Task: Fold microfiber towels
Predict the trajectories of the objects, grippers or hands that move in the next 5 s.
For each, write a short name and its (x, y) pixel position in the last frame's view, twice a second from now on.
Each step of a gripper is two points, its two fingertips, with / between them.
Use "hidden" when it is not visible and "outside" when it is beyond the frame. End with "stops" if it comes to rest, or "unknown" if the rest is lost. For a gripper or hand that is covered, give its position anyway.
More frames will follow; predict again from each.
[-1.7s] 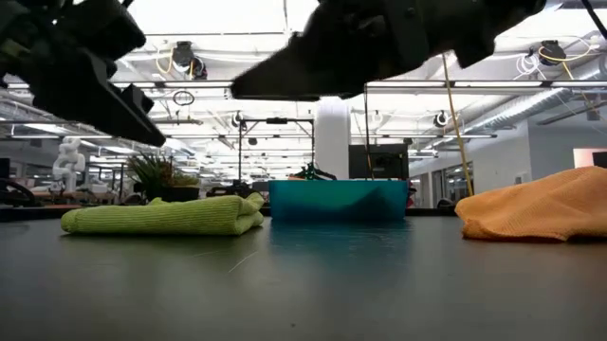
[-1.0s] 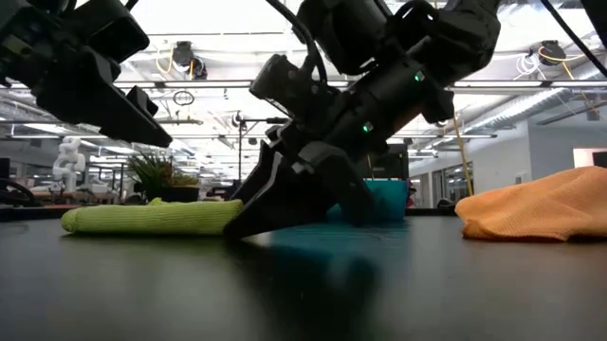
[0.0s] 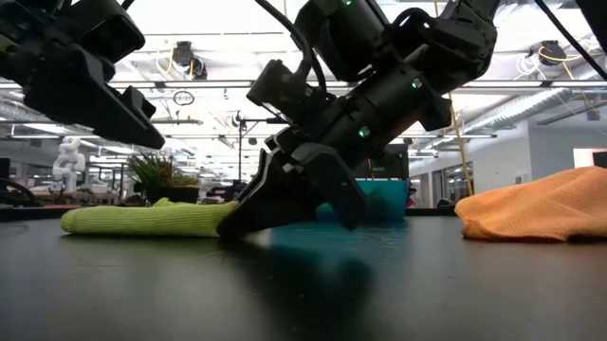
green microfiber towel: (164, 216) (168, 211) (172, 206) (175, 202) (176, 202) (176, 199) (185, 191) (184, 190) (199, 162) (242, 90) (288, 109)
left gripper: (159, 149)/(164, 142) (141, 170)/(150, 160) (123, 191)/(136, 179) (109, 213)/(124, 196) (117, 226)/(125, 207) (127, 211)/(131, 202) (140, 189)/(144, 183) (140, 186)/(144, 181) (154, 149)/(158, 143) (195, 53)/(199, 47) (252, 76)/(256, 72)
right gripper: (218, 231)/(230, 210) (216, 216)/(226, 201) (215, 201)/(221, 191) (214, 189)/(217, 184) (214, 183)/(217, 178) (214, 145)/(213, 139) (221, 162)/(222, 156) (232, 183)/(237, 177) (246, 140)/(250, 136) (276, 38)/(279, 33) (318, 68)/(321, 63)

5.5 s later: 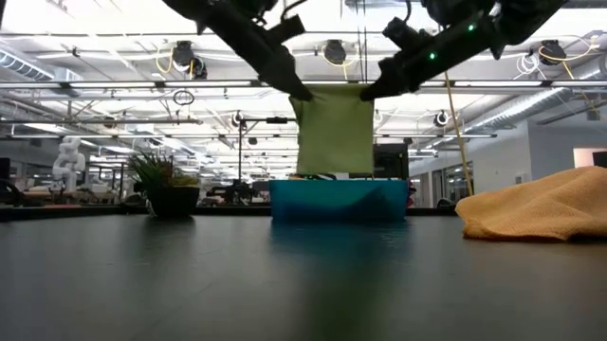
green microfiber towel: (335, 129) (337, 137) (337, 145) (335, 152) (328, 165) (326, 175) (322, 182) stops
left gripper: (308, 99)/(312, 96) (312, 111)/(315, 107) (312, 119)/(316, 116) (307, 129)/(311, 126) (303, 147)/(306, 143) (301, 164)/(305, 160) (295, 164)/(299, 160) (300, 134)/(303, 127) (312, 85)/(317, 74) (312, 80)/(316, 68) (313, 78)/(316, 67)
right gripper: (360, 98)/(363, 94) (363, 108)/(365, 104) (364, 116)/(366, 112) (362, 123)/(365, 119) (356, 145)/(359, 141) (354, 162)/(357, 159) (356, 159)/(363, 161) (363, 142)/(369, 144) (373, 120)/(373, 116) (392, 118)/(392, 112) (402, 136)/(401, 132)

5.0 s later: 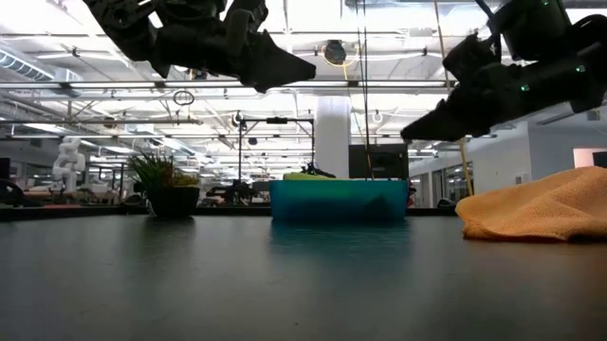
orange microfiber towel: (548, 207) (548, 207) (548, 207) (546, 209) (531, 206) (481, 184) (431, 153) (408, 137) (401, 129) (412, 112) (418, 106)
left gripper: (313, 78)/(316, 67) (312, 76)/(316, 67) (309, 82)/(313, 74) (307, 89)/(312, 81) (311, 105)/(315, 97) (329, 105)/(331, 95) (339, 91)/(339, 83) (333, 106)/(332, 103) (325, 132)/(321, 136) (320, 139)/(314, 148) (313, 152)/(308, 157)
right gripper: (402, 136)/(401, 132) (432, 159)/(429, 152) (491, 183)/(476, 183) (505, 220)/(481, 223) (451, 213)/(442, 205) (396, 129)/(394, 124) outside outside outside outside outside

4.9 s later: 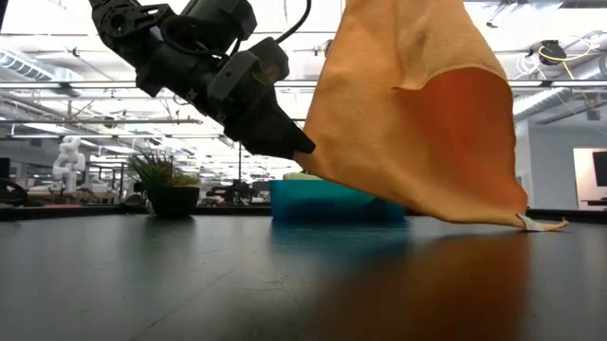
orange microfiber towel: (417, 106) (390, 102) (341, 100) (298, 111) (305, 126) (305, 195) (304, 220) (303, 225) stops
left gripper: (314, 149)/(307, 155) (279, 102)/(278, 105) (235, 31)/(237, 35) outside outside (158, 127)/(161, 123) (180, 181)/(177, 184) (183, 193)/(179, 197) (180, 195)/(177, 197) stops
right gripper: outside outside outside outside outside (414, 104)/(418, 102) (437, 179)/(440, 176) (442, 194)/(444, 191) (443, 192)/(444, 194) (446, 186)/(444, 206) (452, 201)/(454, 213)

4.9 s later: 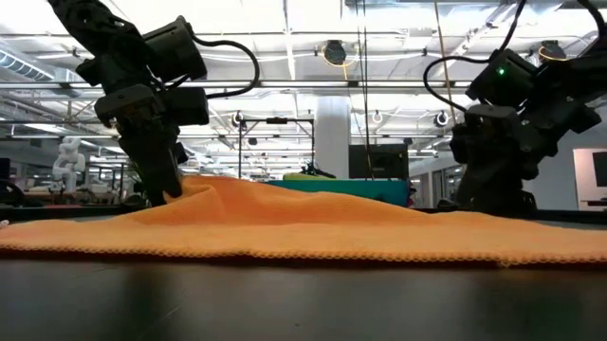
orange microfiber towel: (303, 227) (303, 227) (303, 226) (303, 217) (297, 203) (289, 193) (290, 188) (292, 185) (290, 191) (287, 199) (284, 207)
left gripper: (177, 196)/(174, 198) (177, 196)/(174, 198) (181, 193)/(177, 195) (182, 173)/(179, 173) (179, 160)/(176, 158) (152, 161)/(149, 159) (156, 147)/(153, 145) (158, 138)/(155, 136) (125, 158)/(123, 156) (108, 172)/(106, 170) (105, 182)/(106, 179)
right gripper: (456, 202)/(458, 214) (435, 196)/(440, 211) (427, 190)/(431, 199) (413, 153)/(416, 157) (415, 138)/(418, 141) (417, 126)/(420, 130) (415, 118)/(418, 122) (419, 118)/(422, 122) (443, 136)/(447, 140) (456, 152)/(460, 157) (454, 163)/(459, 169)

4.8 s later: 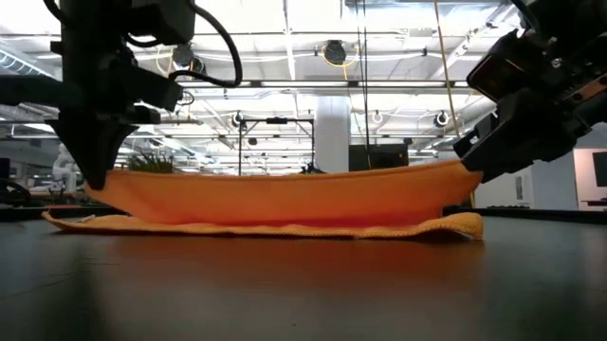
orange microfiber towel: (285, 204) (283, 213) (283, 221) (282, 221) (278, 223) (278, 224) (279, 224) (279, 224) (279, 224) (283, 225) (288, 226)
left gripper: (98, 189)/(95, 188) (117, 171)/(122, 167) (140, 163)/(151, 157) (167, 192)/(178, 187) (152, 206)/(166, 204) (143, 210)/(159, 210) (156, 210)/(166, 210) (162, 212)/(169, 210) (161, 212)/(167, 211) (163, 214)/(169, 213) (167, 217)/(173, 216)
right gripper: (462, 163)/(467, 169) (442, 164)/(448, 169) (425, 167)/(432, 171) (416, 180)/(421, 182) (399, 211)/(398, 209) (393, 224)/(390, 220) (395, 224)/(391, 221) (396, 224)/(392, 221) (396, 224)/(392, 221) (408, 222)/(403, 218) (424, 219)/(417, 216)

